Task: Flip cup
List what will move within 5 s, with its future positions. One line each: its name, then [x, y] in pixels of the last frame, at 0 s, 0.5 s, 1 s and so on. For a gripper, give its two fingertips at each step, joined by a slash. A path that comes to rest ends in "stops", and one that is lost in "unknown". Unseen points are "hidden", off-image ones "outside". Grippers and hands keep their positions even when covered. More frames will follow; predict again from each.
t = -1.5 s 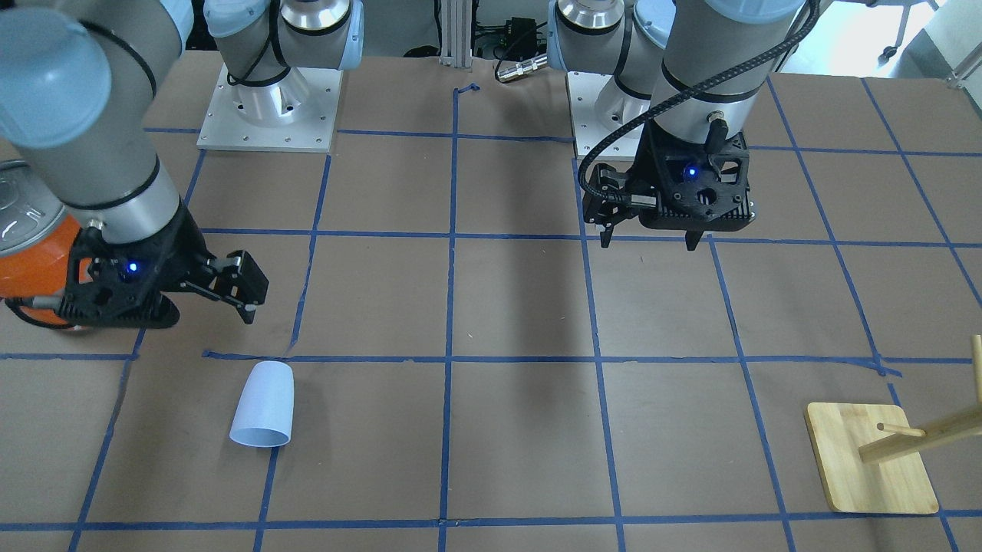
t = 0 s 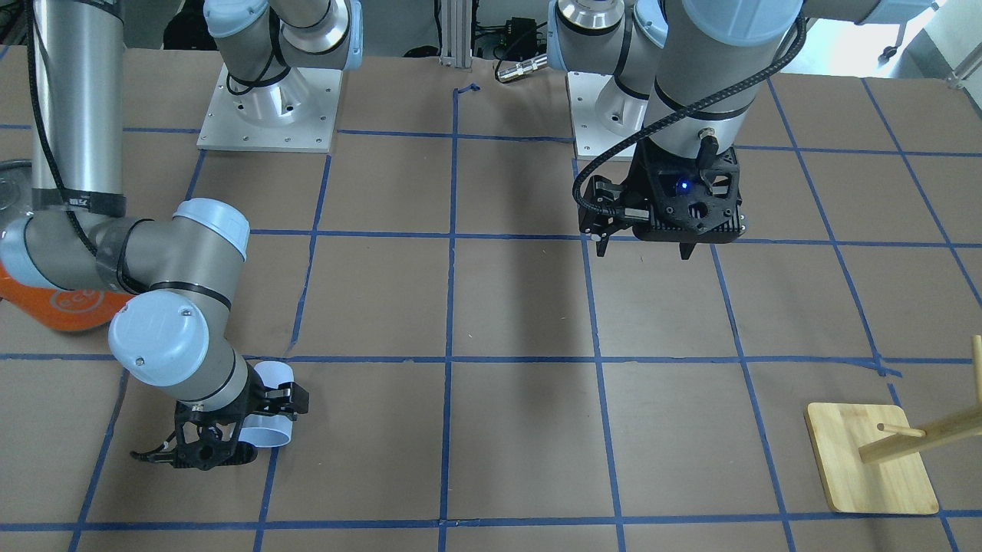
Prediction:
light blue cup: [264, 405] [264, 405] [261, 403] [255, 398] [249, 393] [300, 372] [355, 351] [409, 329] [413, 324] [420, 324] [432, 329]
robot's right gripper: [293, 413]/[230, 417] [294, 423]/[232, 427] [286, 423]/[246, 426] [278, 422]/[256, 424] [263, 416]/[240, 418] [302, 396]/[279, 404] [386, 363]/[368, 378] [434, 329]/[423, 346] [436, 322]/[429, 340] [442, 321]/[436, 339] [456, 322]/[454, 340]

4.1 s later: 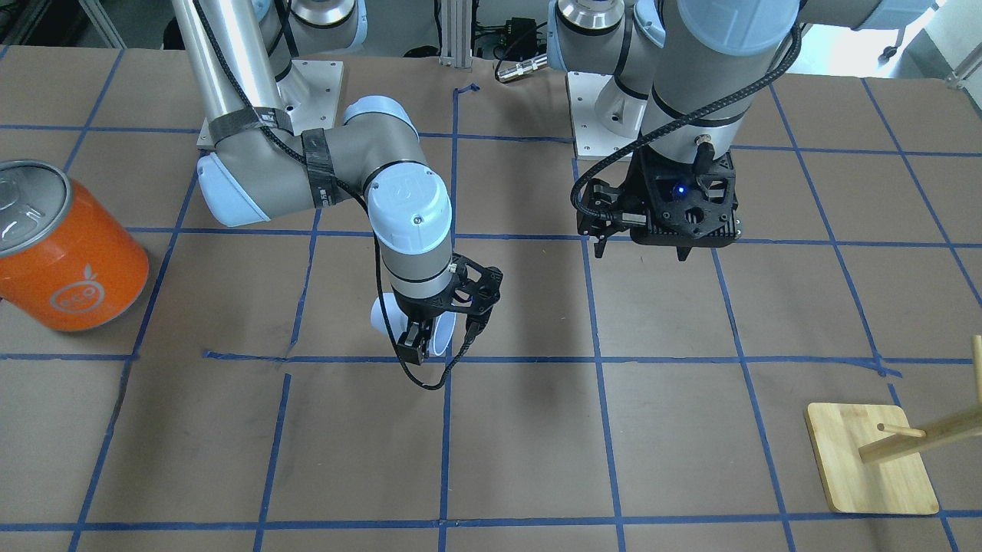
light blue cup: [413, 324] [421, 324] [434, 330] [450, 341] [455, 343] [463, 342] [475, 341] [486, 339] [487, 335] stops
robot's left gripper: [676, 255]/[601, 252] [675, 255]/[600, 252] [673, 255]/[599, 252] [653, 253]/[578, 248] [652, 255]/[577, 249] [663, 255]/[587, 249] stops
robot's right gripper: [436, 322]/[430, 340] [443, 321]/[438, 339] [458, 324]/[456, 343] [475, 335]/[476, 352] [476, 337]/[478, 354] [477, 338]/[480, 355] [505, 323]/[511, 355] [510, 314]/[519, 362] [496, 313]/[500, 366] [460, 299]/[456, 355] [407, 267]/[381, 326]

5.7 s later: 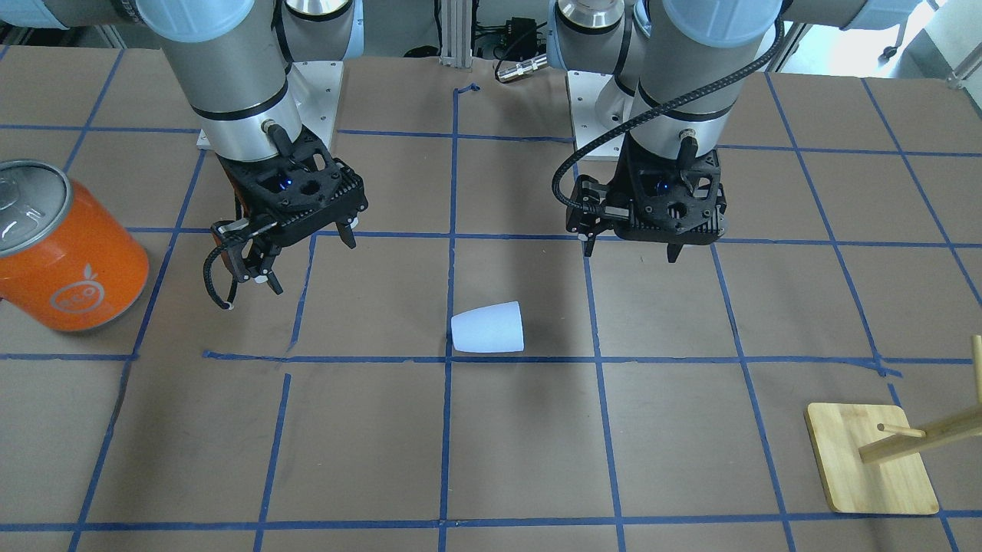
robot's left gripper: [667, 256]/[591, 251] [650, 263]/[577, 255] [628, 280]/[561, 264] [570, 291]/[515, 271] [567, 308]/[514, 290] [538, 321]/[491, 302] [529, 325]/[484, 308] [518, 324]/[476, 307] [505, 321]/[471, 308] [485, 316]/[471, 310] [480, 314]/[475, 312]
robot's right gripper: [347, 247]/[282, 288] [335, 245]/[259, 269] [315, 206]/[233, 216] [304, 181]/[219, 184] [302, 175]/[218, 178] stops

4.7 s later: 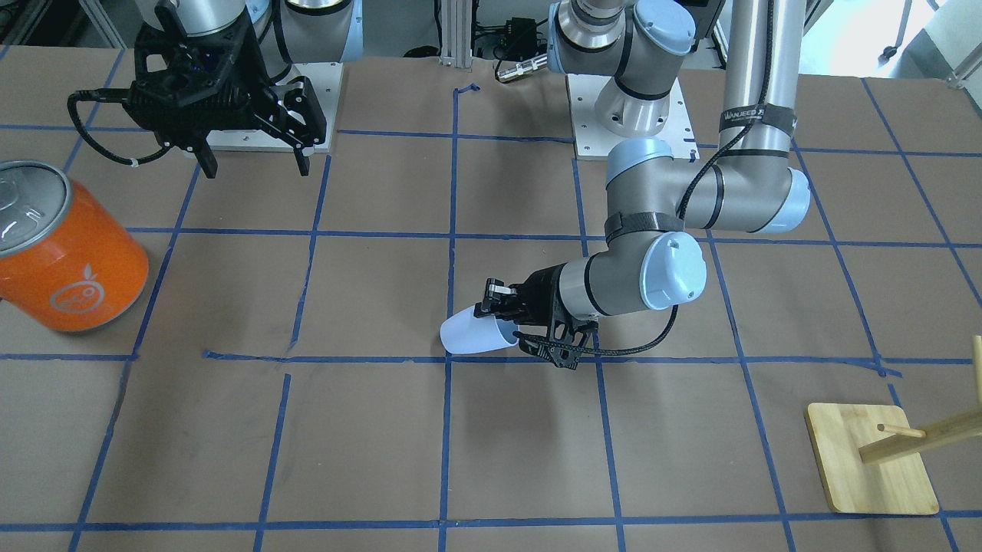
light blue cup: [477, 330] [501, 333] [528, 339] [592, 366] [655, 393] [710, 418] [708, 427] stops
robot's left gripper: [480, 314]/[475, 312] [480, 316]/[477, 314] [517, 316]/[514, 315] [628, 319]/[624, 319] [691, 355]/[687, 354] [698, 403]/[694, 402] [696, 418]/[693, 418] [688, 420]/[684, 419] [690, 421]/[679, 418] [736, 413]/[677, 402] [737, 320]/[658, 312]

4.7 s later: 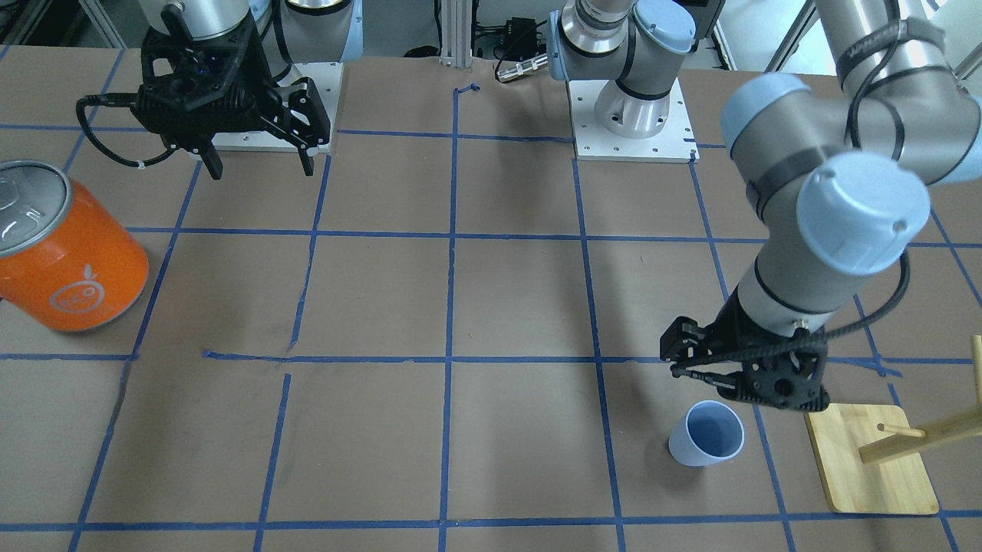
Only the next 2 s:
robot's left gripper: [751, 380]/[677, 370] [709, 248]/[629, 241] [678, 164]/[604, 157] stops
robot's right gripper: [308, 172]/[225, 175] [310, 172]/[228, 175] [316, 179]/[234, 184] [313, 193]/[229, 198] [310, 198]/[225, 201]

